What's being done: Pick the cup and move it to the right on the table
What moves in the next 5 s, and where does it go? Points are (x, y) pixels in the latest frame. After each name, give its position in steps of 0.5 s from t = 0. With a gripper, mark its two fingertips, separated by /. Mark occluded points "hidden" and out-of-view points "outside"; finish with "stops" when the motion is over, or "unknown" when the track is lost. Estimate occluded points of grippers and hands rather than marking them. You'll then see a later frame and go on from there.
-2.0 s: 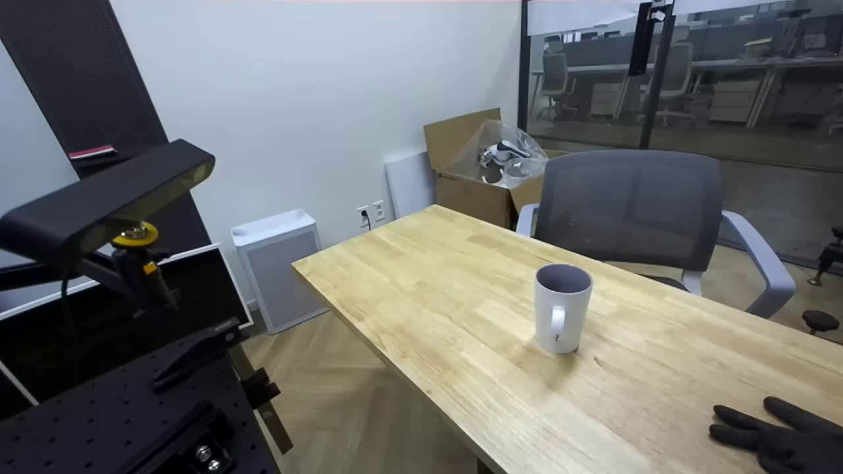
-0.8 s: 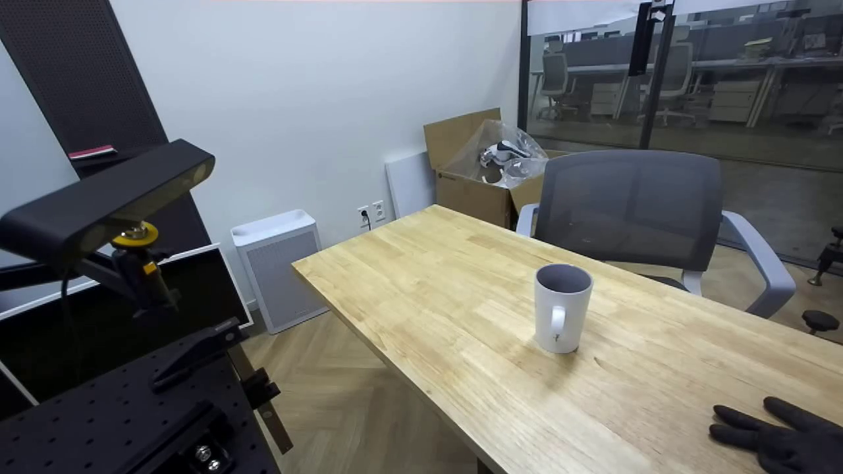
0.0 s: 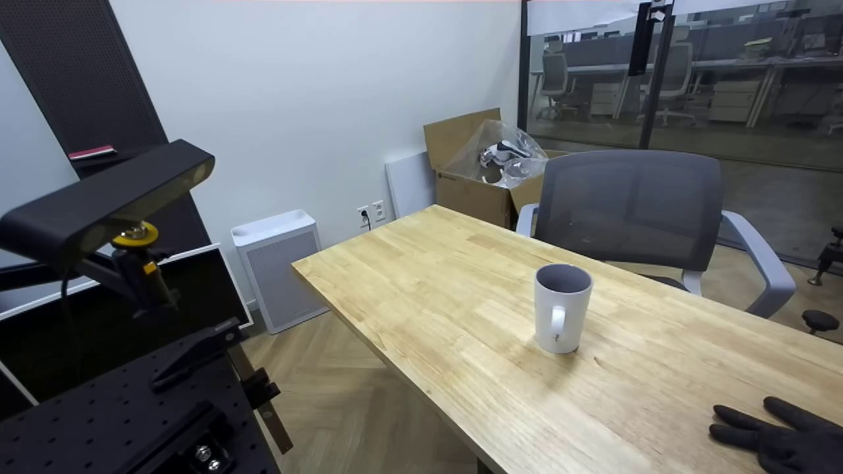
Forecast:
gripper: outside outside outside (788, 16)/(640, 46) (738, 29)/(618, 51) (740, 28)/(619, 50) (739, 28)/(619, 50) (700, 59)/(600, 68) (675, 98)/(590, 98) (673, 146)/(593, 140) (667, 174)/(592, 165)

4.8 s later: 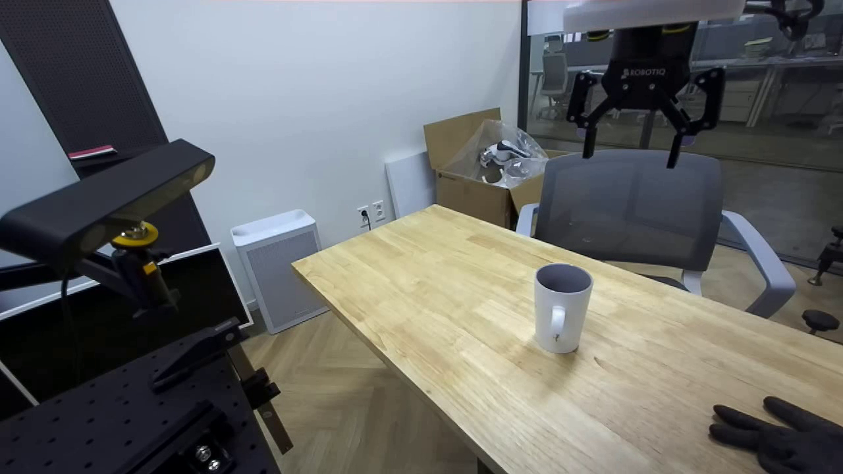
gripper: (669, 166)/(592, 158) (665, 184)/(591, 175) (667, 185)/(593, 177) (661, 193)/(588, 184) (642, 237)/(574, 223) (637, 258)/(572, 243) (630, 271)/(567, 254) (619, 285)/(558, 267) (616, 296)/(556, 278) (618, 306)/(557, 288) (610, 313)/(558, 297)

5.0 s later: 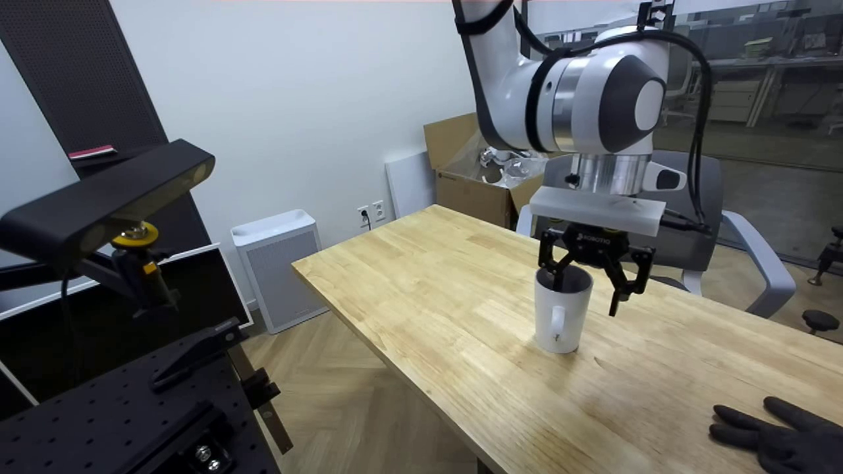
white mug: (562, 308) (561, 312) (561, 315) (571, 315) (581, 315) (599, 321) (633, 340) (661, 359) (672, 374) (659, 381) (645, 380)
gripper: (610, 313)/(558, 297) (592, 314)/(570, 307) (589, 313)/(582, 310) (597, 310)/(591, 308) (603, 296)/(597, 294) (631, 316)/(624, 313) (672, 337)/(663, 334) (701, 357)/(692, 353) (716, 375)/(706, 371) (701, 383)/(691, 379) (668, 375)/(659, 370)

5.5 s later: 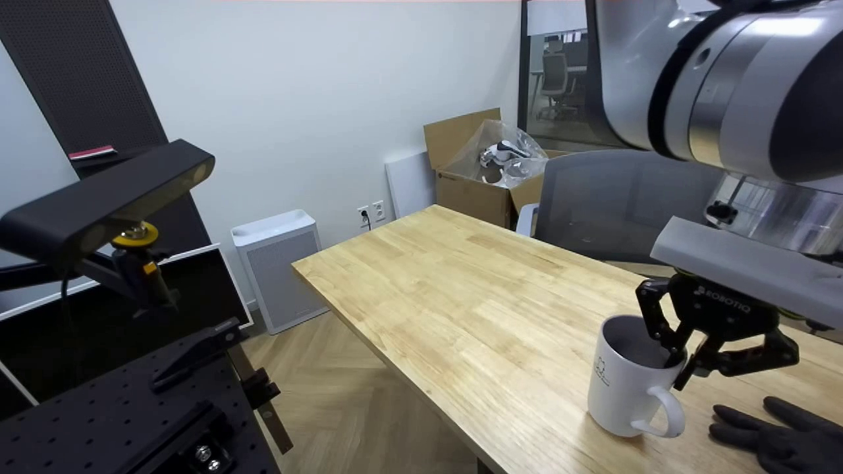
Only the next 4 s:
white mug: (635, 377) (664, 411) (686, 444) (696, 459) (688, 456) (685, 455) stops
gripper: (677, 385)/(667, 380) (711, 424)/(700, 417) (746, 466)/(733, 458) outside/(746, 470) (748, 472)/(734, 465) (750, 470)/(717, 453) (774, 464)/(681, 417) (805, 339)/(688, 303) (770, 236)/(663, 216)

